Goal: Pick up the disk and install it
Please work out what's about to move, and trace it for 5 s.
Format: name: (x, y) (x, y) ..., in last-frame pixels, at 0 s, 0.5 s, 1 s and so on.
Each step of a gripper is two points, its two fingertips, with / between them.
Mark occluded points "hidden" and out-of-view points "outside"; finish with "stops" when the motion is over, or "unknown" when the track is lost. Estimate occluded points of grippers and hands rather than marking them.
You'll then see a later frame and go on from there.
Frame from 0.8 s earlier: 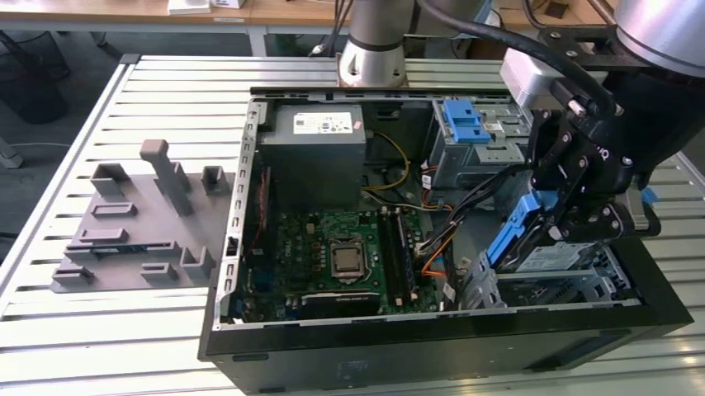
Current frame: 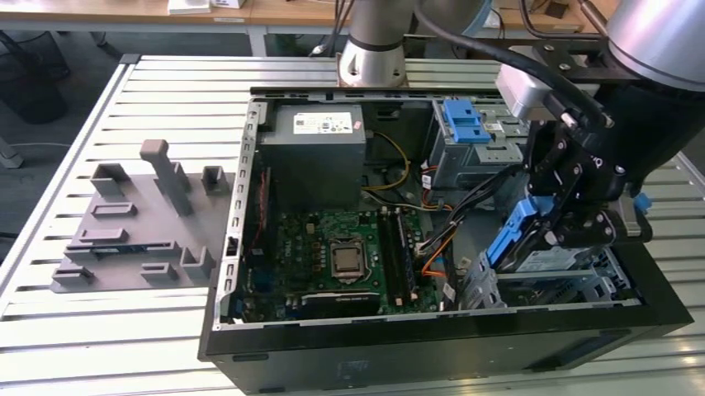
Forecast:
hard disk in blue caddy: (562, 235) (561, 237) (557, 242) (539, 266) (532, 275) stops
gripper: (528, 221)/(539, 245) (526, 223)/(537, 247) (526, 223)/(537, 247) (526, 223)/(537, 248) (524, 217)/(541, 253) (524, 221)/(538, 252) (526, 234)/(531, 244) (528, 239)/(528, 240) stops

